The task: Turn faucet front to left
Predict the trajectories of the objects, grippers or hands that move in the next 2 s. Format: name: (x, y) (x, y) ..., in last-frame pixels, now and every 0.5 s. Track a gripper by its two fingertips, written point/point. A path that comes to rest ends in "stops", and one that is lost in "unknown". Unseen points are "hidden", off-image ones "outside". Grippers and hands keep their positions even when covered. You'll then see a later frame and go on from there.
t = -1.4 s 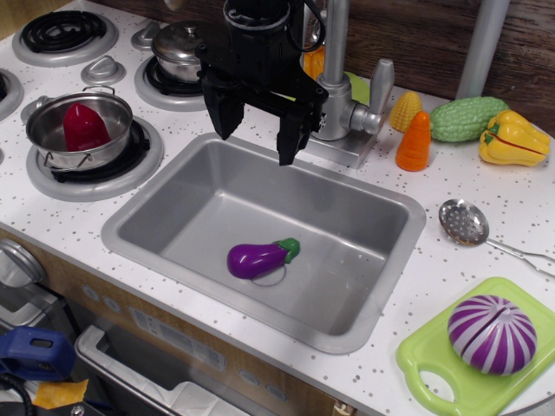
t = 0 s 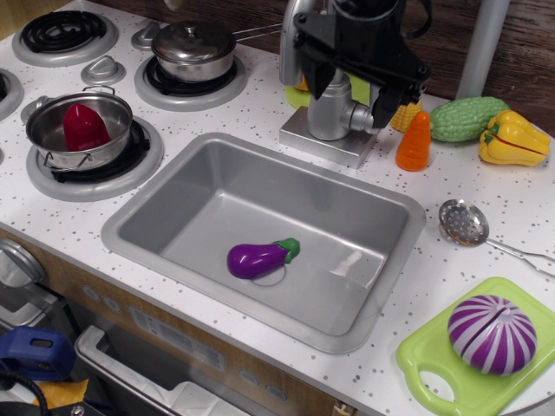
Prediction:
grey faucet spout: (314, 39) (303, 34) (297, 29) (298, 25) (299, 22)
black gripper: (317, 97)/(378, 127) (296, 74)/(350, 108) (277, 58)/(326, 94) (261, 53)/(307, 88) (245, 48)/(287, 82)

